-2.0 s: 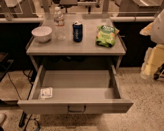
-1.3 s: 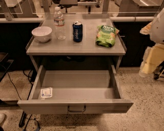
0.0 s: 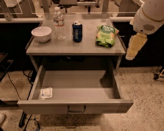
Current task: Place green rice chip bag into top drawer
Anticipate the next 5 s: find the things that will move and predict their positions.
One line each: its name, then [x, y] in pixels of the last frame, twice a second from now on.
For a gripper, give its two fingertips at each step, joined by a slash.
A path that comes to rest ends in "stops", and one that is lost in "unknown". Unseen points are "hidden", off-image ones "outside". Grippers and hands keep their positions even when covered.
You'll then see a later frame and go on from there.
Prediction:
robot gripper with yellow fingers: [129, 59]/[130, 23] [119, 56]/[121, 23] [110, 52]/[111, 22] [109, 47]/[111, 20] [109, 43]/[110, 19] [107, 42]/[109, 19] [104, 42]/[107, 21] [103, 42]/[106, 23] [101, 43]/[104, 26] [101, 44]/[104, 27] [101, 45]/[104, 29]

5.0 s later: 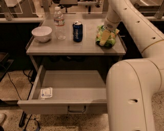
green rice chip bag: [107, 36] [106, 36] [106, 36] [106, 35] [106, 33] [106, 31] [105, 28] [107, 27] [109, 26] [108, 25] [108, 27]
robot gripper with yellow fingers: [101, 45]/[104, 29] [101, 44]/[104, 32] [102, 43]/[104, 36] [103, 42]/[104, 37] [103, 39]/[104, 35] [103, 36]/[104, 32] [102, 32]/[103, 29] [105, 31]/[106, 28] [107, 30]/[108, 27] [106, 30]/[107, 26] [107, 32]/[108, 28]

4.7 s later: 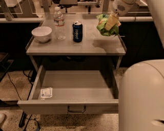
green rice chip bag: [108, 25] [108, 28] [109, 30] [109, 32] [108, 36] [106, 42] [101, 52] [97, 60] [93, 67] [87, 77] [86, 81]
robot gripper with yellow fingers: [106, 30]/[107, 26] [107, 33]/[108, 29] [108, 35]/[108, 30] [109, 37]/[109, 32] [108, 42]/[108, 37] [106, 47]/[106, 42] [100, 57]/[101, 52] [96, 65]/[97, 60] [92, 72]/[93, 67] [86, 82]/[87, 77] [85, 85]/[85, 81]

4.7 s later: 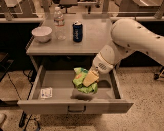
green rice chip bag: [85, 81] [86, 81] [86, 81] [86, 82] [87, 82] [86, 83] [84, 84] [82, 86] [81, 86] [81, 87] [81, 88]
robot gripper with yellow fingers: [85, 85]/[85, 81] [85, 85]/[85, 81] [85, 85]/[85, 81] [85, 85]/[86, 81] [85, 85]/[86, 81] [84, 85]/[85, 81] [82, 87]/[83, 83] [80, 89]/[81, 85] [79, 89]/[80, 85] [78, 91]/[80, 84] [77, 93]/[79, 82]

